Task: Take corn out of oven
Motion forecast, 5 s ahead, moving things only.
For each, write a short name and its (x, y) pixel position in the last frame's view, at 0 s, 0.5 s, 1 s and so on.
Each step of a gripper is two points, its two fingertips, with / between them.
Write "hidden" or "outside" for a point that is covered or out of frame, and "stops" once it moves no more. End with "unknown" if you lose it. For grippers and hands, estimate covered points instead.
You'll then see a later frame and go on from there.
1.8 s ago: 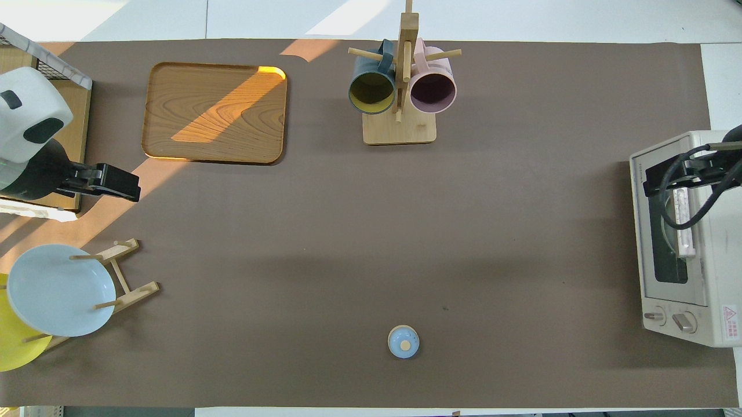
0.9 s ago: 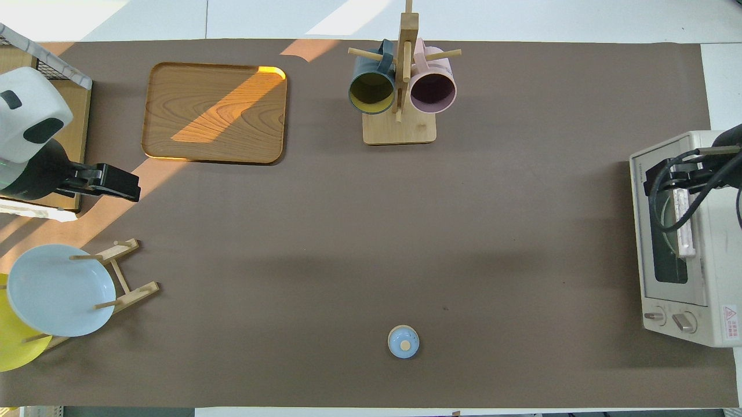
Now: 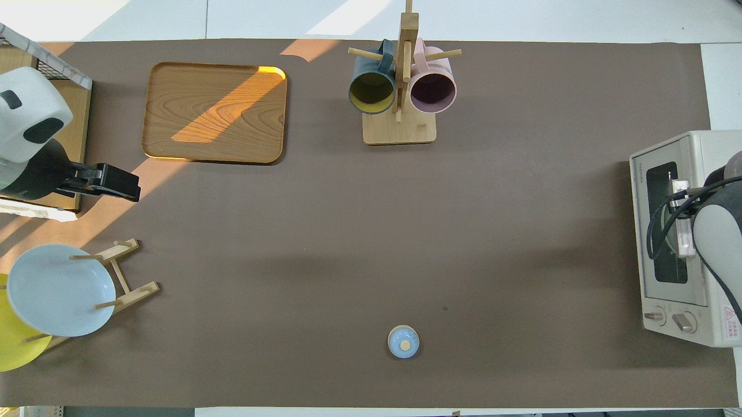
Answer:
toaster oven door: (669, 220) (669, 220) (639, 222) (618, 225) (602, 227) stops
pale green plate: hidden hidden hidden hidden hidden hidden hidden (649, 214) hidden (436, 225) (419, 228)
yellow corn cob: hidden hidden hidden hidden hidden hidden hidden hidden hidden (446, 225) (431, 228)
robot's right gripper: (683, 211)/(683, 211) (686, 216)/(686, 216) (638, 216)/(638, 216) (571, 218)/(570, 218) (555, 219)/(555, 219) (577, 209)/(555, 209) (629, 225)/(604, 225) (617, 227)/(615, 227) (542, 214)/(541, 214) (430, 222)/(428, 222) (379, 221)/(378, 221)

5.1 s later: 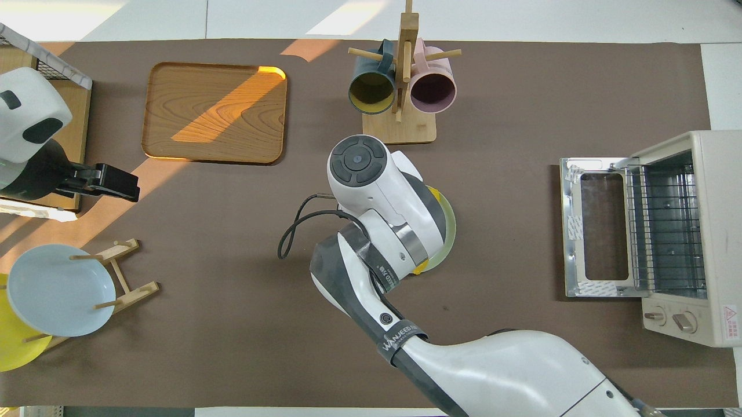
toaster oven door: (602, 227) (602, 227) (602, 227) (602, 227) (602, 227) (602, 227) (602, 227) (625, 224) (665, 220) stops
yellow corn cob: (425, 229) hidden (395, 232) (395, 232) (395, 232) (395, 232) (395, 232) (395, 232) (391, 230) (312, 170) (242, 120)
robot's left gripper: (129, 192)/(68, 189) (125, 191)/(64, 189) (169, 191)/(110, 184) (282, 201)/(231, 192) (381, 206)/(337, 198) (407, 210)/(366, 201) (408, 217)/(368, 208) (411, 225)/(373, 217) (404, 222)/(382, 218) (328, 161)/(303, 161) (243, 103)/(220, 105)
robot's right gripper: (375, 222)/(374, 222) (387, 208)/(371, 205) (484, 188)/(484, 188) (536, 206)/(535, 206) (556, 213)/(556, 213) (559, 214)/(558, 214) (559, 214)/(558, 214) (581, 209)/(580, 209) (678, 205)/(678, 205) (690, 222)/(688, 222) (682, 210)/(644, 217)

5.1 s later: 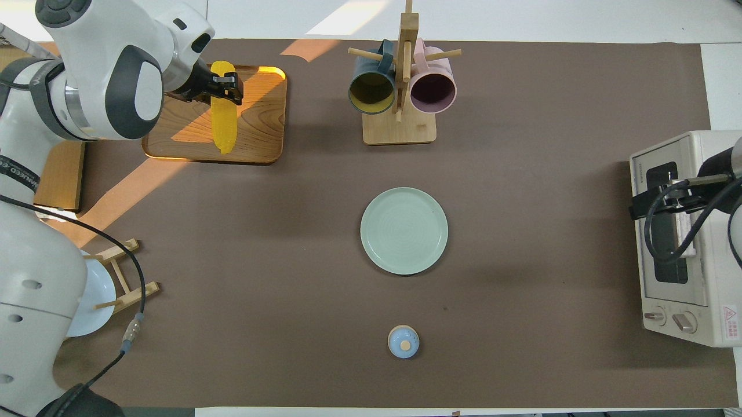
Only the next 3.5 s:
robot's left gripper: (234, 96)/(211, 98) (222, 95)/(201, 95) (220, 97)/(199, 96) (218, 84)/(177, 82) (183, 84)/(135, 82) (153, 115)/(100, 114) (102, 170)/(38, 169) (114, 198)/(51, 197)

